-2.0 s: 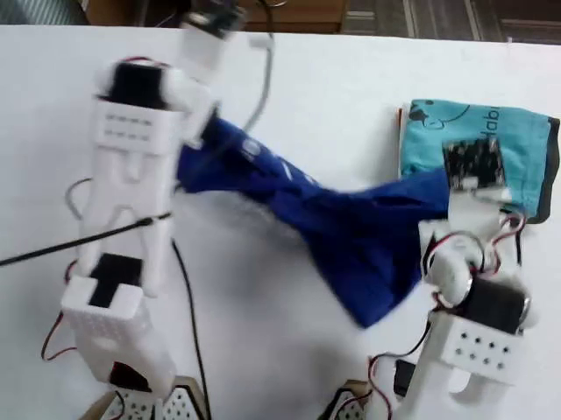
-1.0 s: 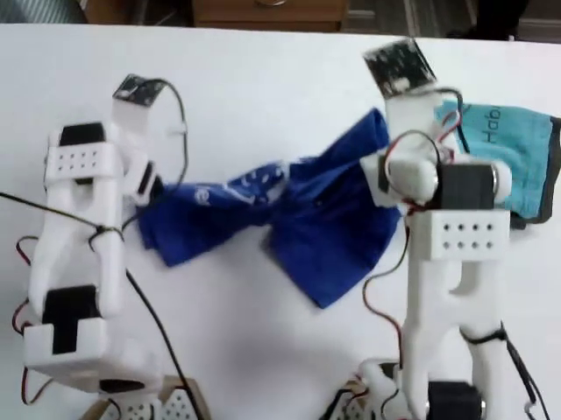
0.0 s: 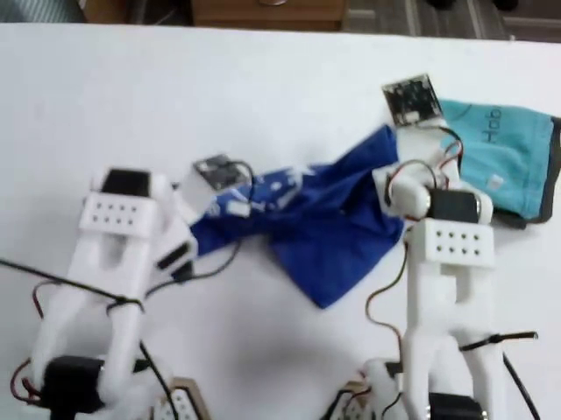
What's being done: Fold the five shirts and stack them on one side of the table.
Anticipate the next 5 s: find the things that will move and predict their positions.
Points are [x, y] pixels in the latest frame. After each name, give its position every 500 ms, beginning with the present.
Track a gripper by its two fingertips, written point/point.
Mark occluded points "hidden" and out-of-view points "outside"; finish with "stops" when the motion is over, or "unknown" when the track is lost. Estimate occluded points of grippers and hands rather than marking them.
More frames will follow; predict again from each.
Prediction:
blue T-shirt with white print: [298, 215] [298, 215] [298, 215] [298, 214] [298, 213] [298, 206] [298, 189] [299, 198] [300, 207] stops
left gripper: [160, 245]/[186, 279] [161, 241]/[181, 262] [174, 250]/[179, 255] [165, 243]/[170, 248] [157, 236]/[162, 241] [139, 210]/[144, 214] [98, 171]/[105, 174] [49, 162]/[57, 164] [38, 162]/[47, 164] stops
right gripper: [399, 142]/[407, 140] [398, 142]/[406, 140] [398, 142]/[406, 140] [401, 139]/[409, 138] [405, 136]/[413, 135] [412, 121]/[420, 121] [433, 85]/[443, 84] [477, 96]/[488, 95] [494, 108]/[506, 107] [505, 107]/[517, 106] [517, 104]/[528, 103]

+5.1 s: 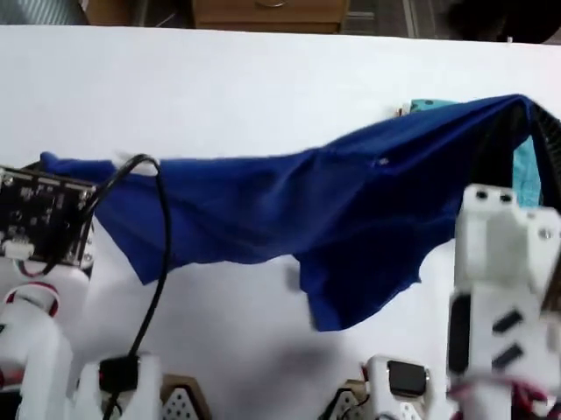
blue T-shirt with white print: [302, 203] [255, 213] [188, 260] [184, 270] [184, 271] [183, 272] [183, 274] [182, 275] [182, 275] [190, 262] [226, 240]
left gripper: [42, 162]/[50, 164] [40, 164]/[48, 166] [45, 184]/[53, 185] [47, 219]/[54, 221] [45, 220]/[52, 221] [45, 220]/[52, 221] [45, 220]/[52, 221] [45, 219]/[52, 221] [45, 219]/[52, 220] [62, 214]/[69, 216] [91, 181]/[98, 183]
right gripper: [519, 103]/[530, 102] [508, 88]/[518, 88] [413, 123]/[425, 120] [257, 171]/[276, 162] [198, 219]/[219, 205] [195, 224]/[212, 212] [191, 229]/[205, 219] [189, 232]/[199, 225] [190, 228]/[196, 224] [250, 177]/[258, 173] [346, 144]/[355, 142]

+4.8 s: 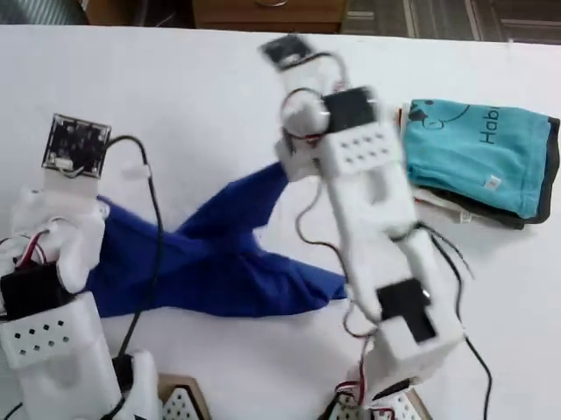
blue T-shirt with white print: [197, 255] [270, 217] [317, 199] [317, 244] [322, 270] [321, 285] [300, 249] [275, 215] [268, 192] [273, 199] [276, 205]
left gripper: [85, 201]/[92, 204] [99, 150]/[107, 152] [82, 144]/[91, 148] [74, 182]/[86, 187] [58, 215]/[71, 219] [50, 227]/[62, 232] [74, 186]/[84, 190] [115, 139]/[123, 142] [133, 96]/[141, 100] [154, 117]/[160, 120] [163, 131]/[170, 135]
right gripper: [292, 163]/[300, 160] [426, 116]/[437, 115] [531, 90]/[543, 90] [540, 148]/[553, 150] [541, 198]/[556, 200] [529, 232]/[546, 233] [472, 119]/[486, 119] [400, 56]/[411, 55] [373, 40]/[381, 38] [356, 73]/[364, 71] [349, 91]/[357, 89]

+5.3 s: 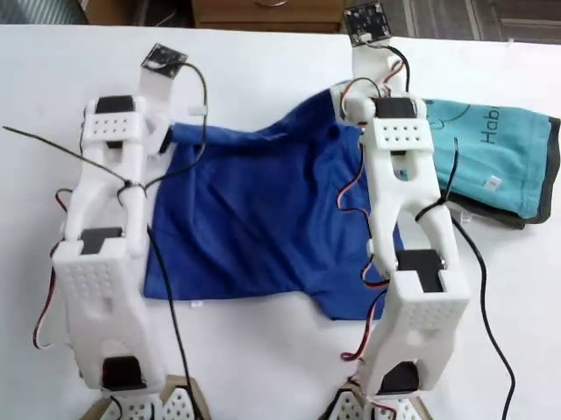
blue T-shirt with white print: [276, 205] [275, 204] [276, 203] [276, 203] [276, 203] [277, 204] [278, 207] [276, 212] [275, 222] [276, 229] [279, 232]
left gripper: [163, 131]/[170, 135] [146, 125]/[163, 131] [120, 120]/[149, 124] [132, 121]/[164, 122] [150, 126]/[178, 126] [155, 125]/[174, 126] [151, 117]/[164, 120] [151, 114]/[174, 118] [178, 119]/[207, 123] [205, 130]/[238, 134] [226, 145]/[250, 148]
right gripper: [349, 91]/[357, 89] [350, 91]/[358, 89] [365, 91]/[373, 90] [368, 91]/[376, 90] [366, 91]/[374, 90] [365, 95]/[373, 94] [372, 104]/[380, 104] [385, 128]/[393, 128] [384, 178]/[392, 176] [383, 216]/[390, 214] [380, 229]/[388, 228]

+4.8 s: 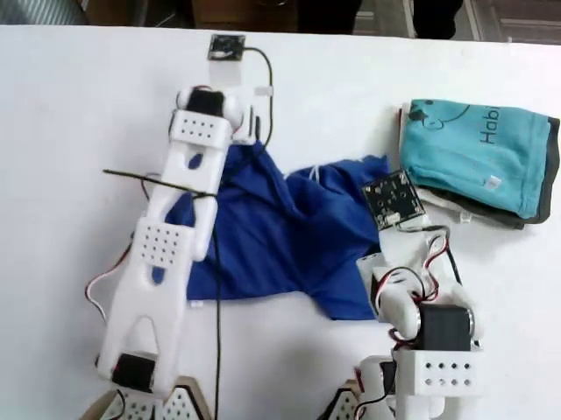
left gripper: [221, 141]/[255, 145] [235, 150]/[242, 153] [209, 147]/[216, 150] [180, 206]/[186, 210] [171, 221]/[178, 226] [168, 226]/[175, 231] [159, 231]/[173, 243] [155, 240]/[178, 263] [160, 248]/[182, 270] [163, 253]/[172, 262] [157, 235]/[164, 241]
right gripper: [380, 229]/[388, 228] [380, 229]/[388, 228] [382, 222]/[390, 220] [400, 193]/[408, 191] [403, 188]/[411, 186] [402, 189]/[410, 187] [401, 189]/[409, 187] [393, 189]/[400, 187] [387, 189]/[394, 187] stops

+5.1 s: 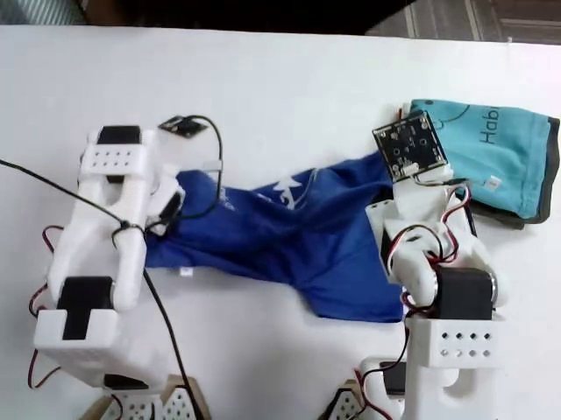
blue T-shirt with white print: [280, 231] [280, 231] [280, 231] [280, 231] [280, 231] [279, 231] [278, 230] [279, 229] [280, 210] [273, 191] [266, 186]
left gripper: [156, 230]/[163, 236] [153, 225]/[167, 238] [156, 232]/[169, 243] [156, 227]/[167, 235] [152, 225]/[169, 239] [151, 231]/[170, 248] [152, 231]/[162, 240] [146, 199]/[153, 204] [123, 156]/[130, 160] [76, 131]/[84, 135] [47, 124]/[56, 129]
right gripper: [387, 189]/[394, 187] [387, 189]/[394, 187] [387, 189]/[394, 187] [387, 189]/[394, 187] [387, 189]/[394, 187] [387, 189]/[394, 187] [387, 189]/[394, 187] [393, 162]/[402, 160] [419, 103]/[429, 101] [452, 72]/[465, 70] [471, 74]/[486, 73]

